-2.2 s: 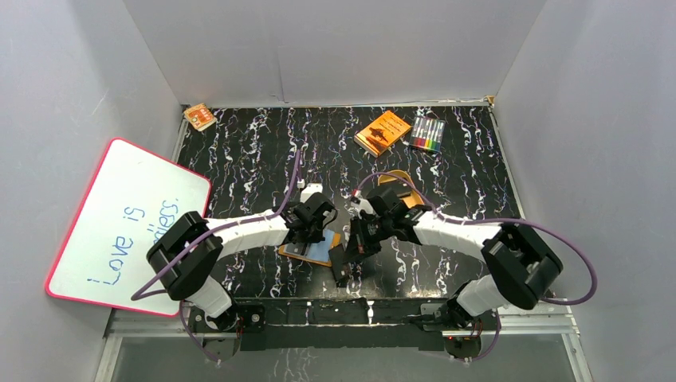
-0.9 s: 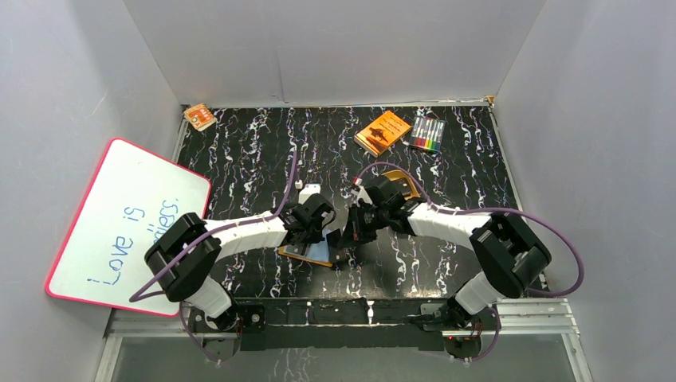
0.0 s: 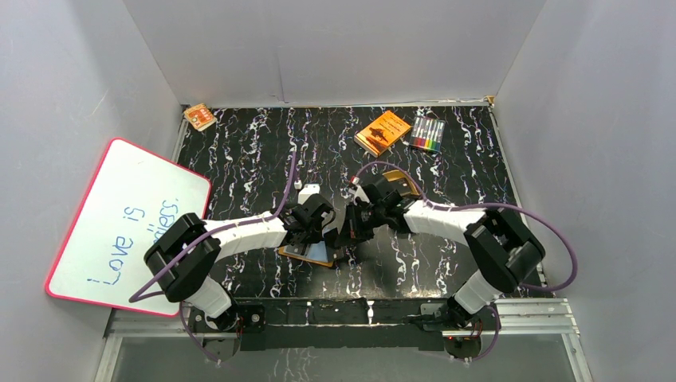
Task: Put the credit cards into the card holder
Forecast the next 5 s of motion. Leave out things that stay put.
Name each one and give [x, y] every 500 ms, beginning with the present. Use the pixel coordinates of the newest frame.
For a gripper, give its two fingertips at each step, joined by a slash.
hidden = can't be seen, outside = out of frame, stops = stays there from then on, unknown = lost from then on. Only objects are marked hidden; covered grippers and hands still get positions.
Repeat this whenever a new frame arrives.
black credit card: [333, 245] [334, 246] [336, 247] [334, 248] [332, 249] [328, 244] [307, 244] [309, 245] [313, 247] [312, 248] [308, 249]
robot's left gripper: [315, 237]/[315, 237] [315, 237]/[315, 237] [315, 237]/[315, 237] [315, 237]/[315, 237] [301, 239]/[317, 240] [294, 232]/[317, 231] [258, 242]/[273, 236] [259, 242]/[274, 234] [258, 256]/[270, 247] [268, 251]/[278, 243] [264, 255]/[272, 248]
robot's right gripper: [336, 244]/[336, 244] [338, 244]/[338, 244] [338, 246]/[338, 246] [336, 247]/[336, 247] [331, 246]/[331, 246] [323, 243]/[323, 243] [309, 243]/[309, 243] [300, 243]/[300, 243] [321, 248]/[321, 248] [316, 248]/[316, 248] [310, 247]/[310, 247]

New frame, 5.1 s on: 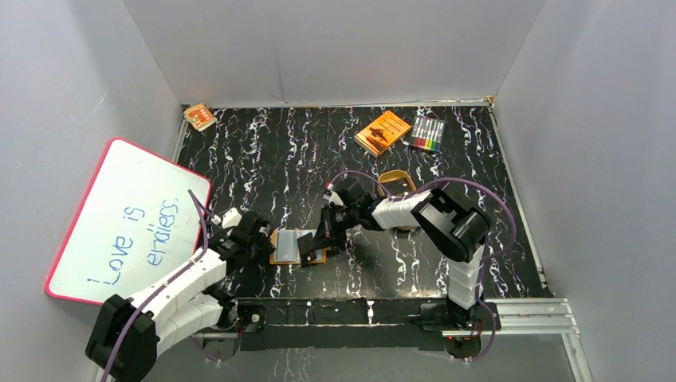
robot's left gripper: [261, 256]/[269, 250] [262, 256]/[268, 250] [263, 254]/[269, 249] [263, 254]/[270, 249] [266, 253]/[272, 248] [268, 252]/[273, 247] [271, 251]/[275, 247] [274, 252]/[277, 248] [276, 253]/[279, 250] stops
robot's right gripper: [310, 247]/[310, 247] [306, 244]/[306, 244] [304, 245]/[304, 245] [304, 242]/[304, 242] [299, 243]/[299, 243] [299, 246]/[299, 246] [298, 246]/[298, 246] stops

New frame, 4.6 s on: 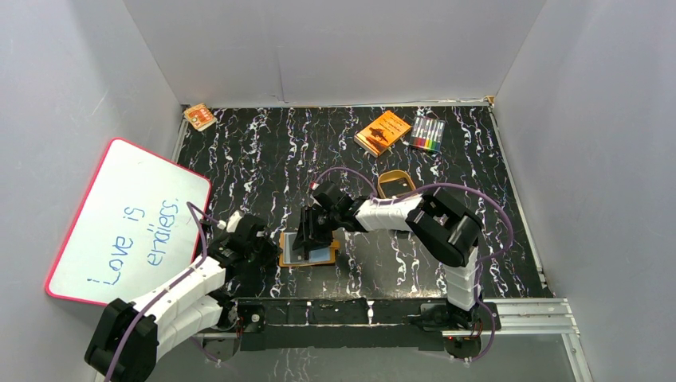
robot's left gripper: [280, 252]/[281, 251] [280, 252]/[281, 251] [279, 254]/[280, 253] [279, 254]/[280, 253] [278, 255]/[279, 254] [278, 254]/[279, 253] [280, 253]/[281, 253] [281, 253]/[282, 253] [265, 257]/[278, 246] [252, 246]/[272, 229] [252, 247]/[272, 231]
robot's right gripper: [293, 248]/[304, 250] [293, 248]/[305, 250] [297, 247]/[312, 248] [303, 240]/[319, 239] [319, 234]/[319, 234] [319, 246]/[319, 246] [316, 251]/[316, 251] [313, 252]/[313, 252] [326, 224]/[337, 223] [389, 193]/[405, 206] [396, 187]/[407, 203]

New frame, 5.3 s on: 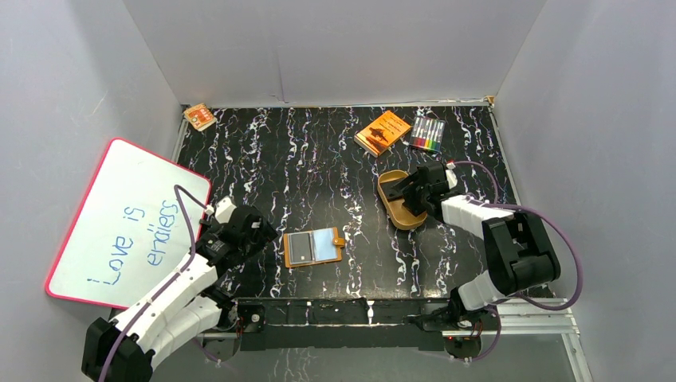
black credit card: [396, 189] [396, 189] [396, 189] [396, 189] [395, 189] [401, 161] [369, 196] [372, 216] [370, 230] [366, 241] [359, 254]
robot's left gripper: [252, 247]/[272, 231] [252, 249]/[272, 233] [252, 249]/[271, 234] [253, 250]/[272, 235] [253, 250]/[272, 235] [250, 240]/[270, 224] [287, 202]/[304, 194] [304, 220]/[323, 213] [310, 237]/[330, 236] [313, 239]/[328, 241] [314, 239]/[318, 240]
robot's right gripper: [395, 187]/[405, 202] [394, 187]/[401, 198] [396, 192]/[400, 199] [397, 194]/[399, 197] [399, 189]/[399, 189] [405, 164]/[405, 164] [376, 195]/[376, 195] [378, 212]/[378, 212] [375, 237]/[375, 237] [375, 241]/[375, 241] [364, 252]/[364, 252]

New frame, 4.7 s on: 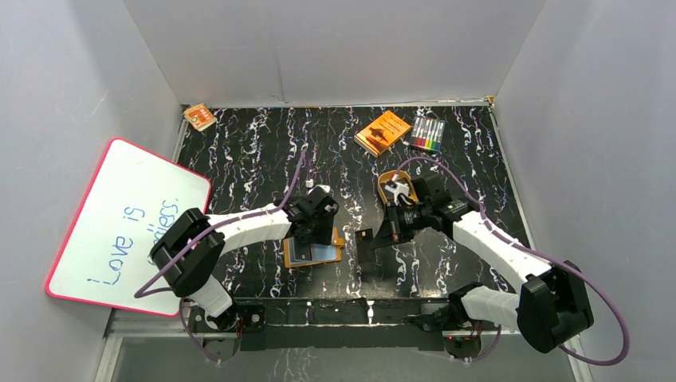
orange card holder: [313, 248] [313, 247] [313, 247] [313, 247] [313, 247] [311, 248] [309, 249] [306, 250] [307, 250] [326, 256] [337, 260]
black credit card: [300, 248] [300, 247] [300, 247] [300, 247] [300, 247] [298, 248] [296, 250] [294, 252] [294, 253] [316, 251] [328, 250]
black credit card: [364, 246] [356, 259] [346, 259] [343, 252] [341, 247] [336, 248] [330, 250] [323, 252] [312, 257] [313, 252] [316, 242]
robot's left gripper: [313, 239]/[326, 241] [315, 240]/[315, 240] [314, 239]/[315, 239] [314, 239]/[314, 239] [314, 239]/[314, 239] [314, 239]/[314, 239] [302, 238]/[317, 239] [281, 234]/[296, 231] [265, 266]/[272, 263] [291, 253]/[294, 252] [282, 240]/[290, 237]
robot's right gripper: [371, 245]/[371, 245] [359, 257]/[359, 257] [352, 257]/[352, 257] [346, 240]/[346, 240] [346, 244]/[346, 244] [342, 243]/[342, 243] [337, 244]/[337, 244] [330, 244]/[330, 244] [316, 253]/[316, 253] [316, 255]/[316, 255] [322, 237]/[322, 237]

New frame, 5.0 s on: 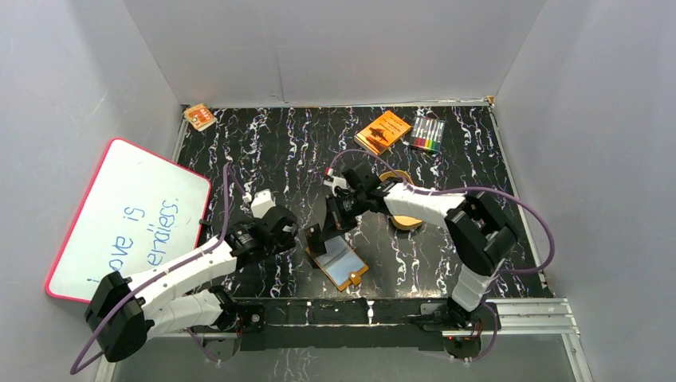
orange card holder: [337, 260] [337, 259] [338, 257] [339, 248] [340, 242] stops
black credit card: [328, 250] [328, 250] [327, 249] [328, 243] [328, 238] stops
black credit card: [315, 241] [327, 266] [340, 292] [348, 263] [352, 241] [348, 236] [349, 239] [347, 243] [345, 240] stops
robot's left gripper: [283, 241]/[290, 238] [280, 233]/[291, 230] [281, 236]/[291, 232] [282, 236]/[292, 233] [286, 233]/[295, 230] [290, 232]/[299, 229] [297, 231]/[306, 228] [301, 233]/[310, 229] [304, 231]/[313, 228] stops
robot's right gripper: [321, 239]/[321, 239] [332, 279]/[332, 279] [346, 288]/[346, 288] [361, 270]/[361, 270] [359, 235]/[359, 235] [353, 236]/[353, 236] [355, 240]/[355, 240] [353, 242]/[353, 242] [351, 239]/[351, 239] stops

